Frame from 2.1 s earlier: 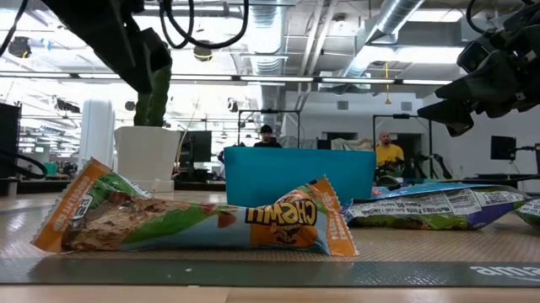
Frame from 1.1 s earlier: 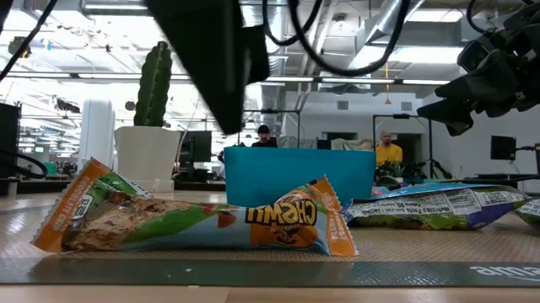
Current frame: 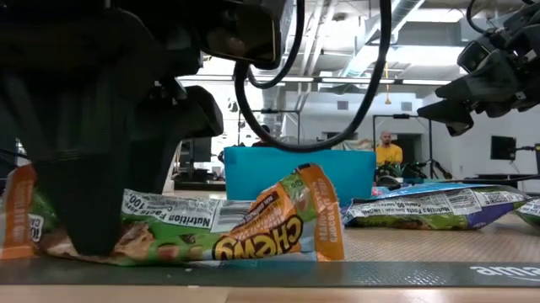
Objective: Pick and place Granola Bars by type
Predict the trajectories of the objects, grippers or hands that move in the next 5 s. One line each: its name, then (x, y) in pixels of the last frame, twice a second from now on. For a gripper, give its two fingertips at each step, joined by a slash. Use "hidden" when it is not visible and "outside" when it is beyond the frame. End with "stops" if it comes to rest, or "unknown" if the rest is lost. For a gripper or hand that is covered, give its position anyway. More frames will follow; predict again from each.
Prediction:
orange Chewy granola bar: (171, 226) (201, 183) (294, 89) hidden hidden hidden hidden hidden hidden hidden hidden
robot's left gripper: (124, 243)/(94, 247) (155, 204)/(146, 202) (296, 76)/(298, 74) (300, 90)/(303, 89) (278, 124)/(280, 123) (274, 135)/(277, 134) (299, 103)/(307, 97) (339, 40)/(339, 24) (414, 110)/(423, 100) (384, 182)/(396, 187) (385, 204)/(396, 207)

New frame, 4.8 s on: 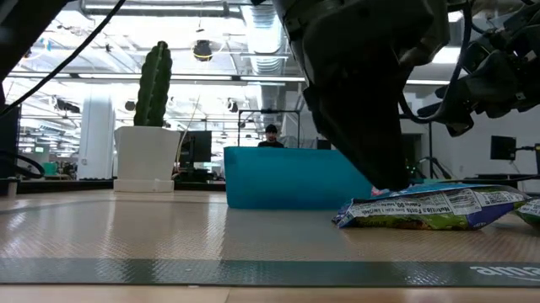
purple and green granola bar: (434, 208) (431, 206) (430, 191) (393, 120) (331, 59) (294, 62) hidden hidden hidden hidden hidden
robot's left gripper: (385, 186)/(397, 187) (386, 214)/(393, 218) (387, 215)/(390, 216) (389, 117)/(393, 114) (306, 52)/(309, 50) (275, 76)/(277, 75) (270, 129)/(270, 129) (271, 157)/(272, 157) (270, 149)/(272, 147) (197, 141)/(195, 135) (128, 101)/(117, 87)

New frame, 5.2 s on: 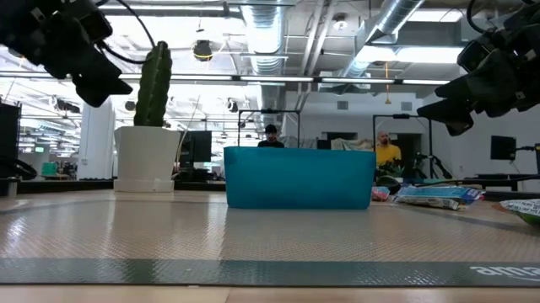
robot's left gripper: (131, 89)/(122, 75) (139, 57)/(130, 40) (142, 50)/(133, 33) (138, 69)/(126, 59) stops
robot's right gripper: (435, 96)/(418, 113) (435, 96)/(418, 113) (435, 96)/(418, 113) (435, 96)/(418, 113) (435, 96)/(418, 113) (434, 94)/(418, 112) (416, 62)/(411, 91) (423, 107)/(435, 110) (419, 157)/(431, 151) (426, 187)/(439, 179) (439, 201)/(450, 195)

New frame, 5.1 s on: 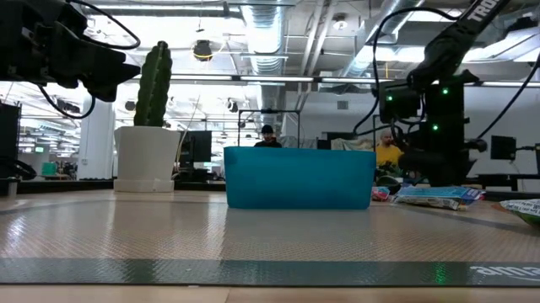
white and brown granola bar: hidden (440, 189) (381, 130) (326, 107) (295, 115) hidden hidden hidden hidden hidden hidden
robot's right gripper: (440, 202)/(449, 197) (434, 197)/(438, 196) (369, 121)/(372, 123) (316, 110)/(318, 109) (292, 125)/(292, 123) (293, 135)/(293, 132) (295, 135)/(296, 131) (339, 113)/(349, 112) (374, 128)/(391, 130) (374, 175)/(397, 179) (364, 196)/(384, 199)

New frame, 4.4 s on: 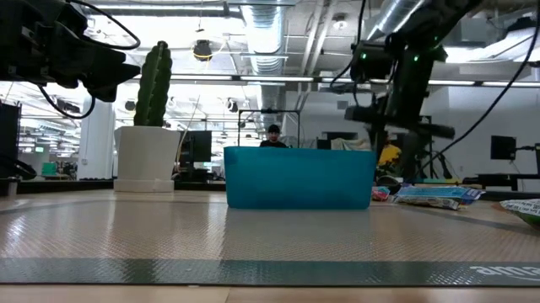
pink and blue granola bar: (380, 194) (379, 189) (379, 184) (378, 179) (341, 143) (314, 124) (301, 131) (291, 136) hidden hidden hidden
robot's right gripper: (373, 166)/(395, 171) (364, 196)/(386, 199) (368, 196)/(378, 198) (364, 172)/(371, 173) (330, 124)/(334, 125) (301, 126)/(302, 125) (294, 139)/(294, 138) (294, 139)/(294, 138) (294, 139)/(297, 135) (338, 116)/(348, 117) (413, 142)/(430, 144)

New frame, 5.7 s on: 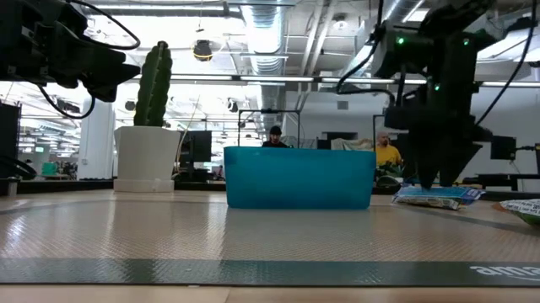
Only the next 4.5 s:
blue granola bar: (438, 197) (435, 196) (409, 163) (378, 122) (322, 105) (294, 126) hidden hidden hidden hidden
robot's right gripper: (423, 187)/(441, 188) (421, 203)/(434, 203) (423, 202)/(428, 202) (371, 130)/(376, 132) (318, 106)/(320, 107) (295, 129)/(295, 130) (300, 127)/(301, 128) (365, 106)/(369, 113) (533, 119)/(528, 128) outside

